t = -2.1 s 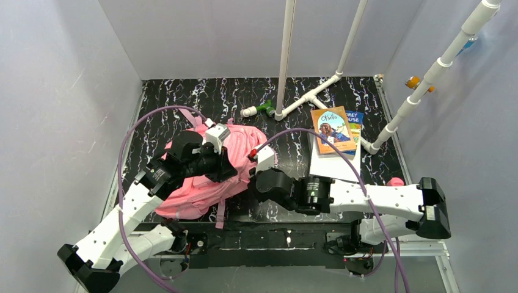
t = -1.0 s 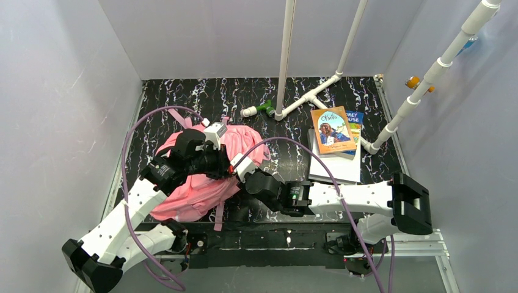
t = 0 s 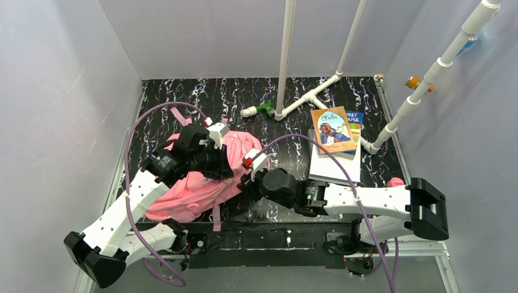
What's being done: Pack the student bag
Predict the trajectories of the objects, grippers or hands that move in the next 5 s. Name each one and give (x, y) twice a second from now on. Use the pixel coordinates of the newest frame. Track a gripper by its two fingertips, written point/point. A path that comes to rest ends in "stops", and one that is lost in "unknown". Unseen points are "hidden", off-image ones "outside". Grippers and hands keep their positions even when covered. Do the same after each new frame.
robot's left gripper: (233, 173)/(233, 173) (235, 172)/(235, 172) (235, 171)/(235, 172) (234, 169)/(234, 169) (222, 169)/(235, 176) (226, 170)/(233, 174) (231, 168)/(238, 172) (235, 171)/(235, 171) (233, 175)/(233, 175) (228, 175)/(238, 184) (230, 164)/(248, 178)
robot's right gripper: (236, 186)/(242, 180) (232, 190)/(242, 182) (235, 180)/(239, 177) (243, 168)/(243, 168) (246, 166)/(246, 166) (243, 174)/(243, 174) (242, 176)/(242, 176) (246, 172)/(246, 172) (255, 159)/(255, 159) (266, 165)/(266, 165) (256, 165)/(256, 165)

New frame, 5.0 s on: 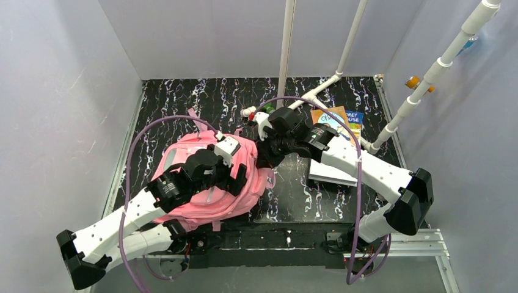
pink backpack: (210, 179) (210, 179) (209, 179) (208, 181) (211, 183) (211, 182) (208, 175) (203, 169) (199, 162) stops
robot's left gripper: (229, 165)/(247, 179) (237, 164)/(256, 176) (248, 174)/(248, 174) (245, 181)/(245, 181) (240, 185)/(240, 185) (222, 171)/(222, 171) (214, 158)/(214, 158) (219, 161)/(219, 161) (222, 166)/(222, 166) (226, 168)/(226, 168) (226, 169)/(226, 169)
robot's right gripper: (256, 165)/(257, 165) (255, 167)/(255, 167) (255, 167)/(255, 167) (259, 164)/(260, 164) (251, 151)/(251, 150) (241, 145)/(241, 145) (247, 141)/(250, 139) (253, 139)/(270, 131) (294, 145)/(317, 144) (321, 144)/(342, 155) (340, 140)/(362, 150)

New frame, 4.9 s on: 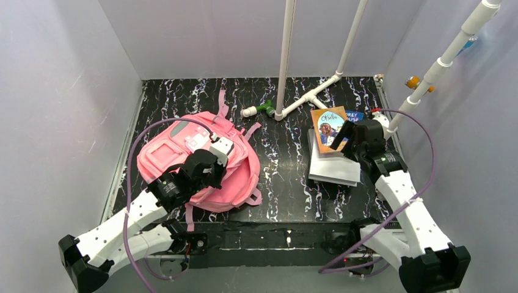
orange Othello book: (333, 130) (333, 130) (333, 130) (333, 130) (328, 128) (318, 133) (320, 133) stops
blue paperback book: (343, 134) (342, 133) (340, 133) (338, 133) (334, 130) (323, 131) stops
large white book: (334, 155) (334, 155) (334, 155) (334, 155) (333, 152) (321, 154) (317, 155) (317, 155) (319, 154) (325, 152) (330, 150)
robot's left gripper: (226, 169)/(226, 169) (226, 169)/(226, 169) (227, 170)/(227, 170) (228, 171)/(228, 171) (228, 171)/(228, 171) (228, 171)/(228, 171) (230, 173)/(232, 174) (253, 161)/(269, 167) (288, 165)/(302, 168) (312, 172)/(325, 175) (292, 161)/(306, 164)
robot's right gripper: (334, 142)/(356, 153) (345, 136)/(367, 147) (341, 132)/(361, 142) (340, 134)/(357, 141) (348, 133)/(348, 133) (336, 135)/(337, 135) (344, 138)/(344, 138) (342, 137)/(342, 138) (340, 138)/(341, 138) (342, 137)/(345, 139) (332, 129)/(348, 135)

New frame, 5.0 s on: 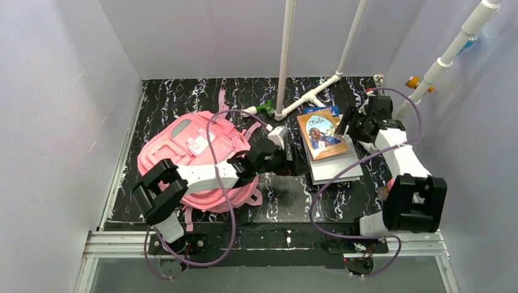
orange Othello book: (322, 134) (321, 134) (315, 134) (315, 134) (316, 134) (316, 134) (317, 136) (310, 136) (290, 139) (284, 146) (283, 149)
blue paperback book: (323, 130) (322, 130) (317, 129) (316, 129) (316, 129) (317, 129) (320, 132) (314, 134) (295, 139) (287, 146) (287, 146)
robot's left gripper: (296, 166)/(310, 169) (282, 158)/(297, 162) (275, 154)/(291, 158) (294, 150)/(310, 150) (300, 148)/(315, 147) (304, 149)/(319, 148) (311, 153)/(323, 152) (306, 153)/(309, 152) (271, 156)/(275, 156) (278, 163)/(282, 161) (261, 161)/(280, 153)
robot's right gripper: (335, 131)/(352, 136) (327, 126)/(340, 129) (322, 125)/(336, 129) (329, 129)/(343, 138) (328, 131)/(339, 138) (328, 134)/(337, 140) (331, 141)/(337, 146) (327, 140)/(341, 149) (330, 141)/(345, 150) stops

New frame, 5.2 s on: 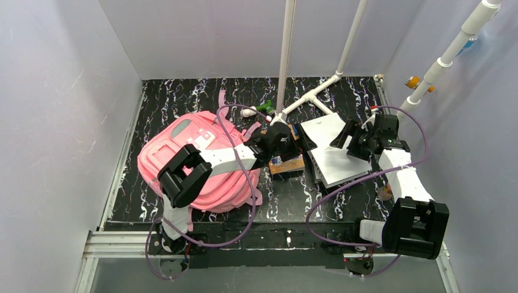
large white book: (334, 149) (334, 149) (334, 149) (330, 148) (299, 139) (261, 132) (243, 133) (245, 138) (251, 128) (277, 132) (295, 144)
robot's left gripper: (300, 151)/(316, 145) (305, 148)/(317, 142) (310, 146)/(318, 140) (309, 138)/(315, 134) (272, 115)/(276, 113) (235, 129)/(240, 124) (219, 127)/(223, 121) (219, 130)/(224, 124) (213, 133)/(227, 118) (204, 137)/(223, 138) (220, 162)/(240, 176)
robot's right gripper: (331, 143)/(348, 152) (331, 143)/(348, 152) (331, 143)/(348, 151) (333, 144)/(351, 153) (322, 140)/(343, 146) (289, 158)/(311, 151) (249, 181)/(261, 156) (245, 162)/(252, 150) (257, 150)/(265, 140) (299, 140)/(309, 138) (304, 153)/(312, 154)

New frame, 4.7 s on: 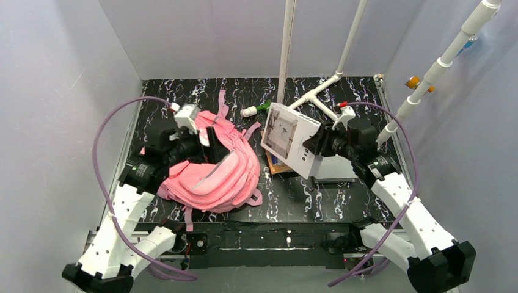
pink backpack: (199, 162) (199, 162) (199, 162) (199, 162) (199, 158) (201, 159) (204, 160) (210, 163) (214, 165) (209, 165) (206, 165)
large white book: (294, 140) (296, 148) (298, 155) (299, 160) (288, 164) (271, 163) (265, 167) (247, 173) (232, 161) (220, 161) (209, 161)
robot's left gripper: (208, 146)/(228, 151) (223, 164)/(240, 179) (231, 181)/(243, 193) (234, 188)/(234, 188) (224, 160)/(224, 160) (216, 146)/(216, 146) (213, 140)/(213, 140) (221, 146)/(221, 146) (225, 150)/(225, 150) (229, 151)/(229, 151) (223, 154)/(223, 154)
robot's right gripper: (303, 142)/(312, 142) (307, 154)/(315, 155) (310, 156)/(319, 157) (311, 159)/(320, 160) (308, 163)/(316, 164) (294, 159)/(296, 164) (290, 165)/(292, 171) (268, 164)/(271, 171) (248, 156)/(252, 163) (228, 154)/(232, 159) (223, 157)/(231, 166)

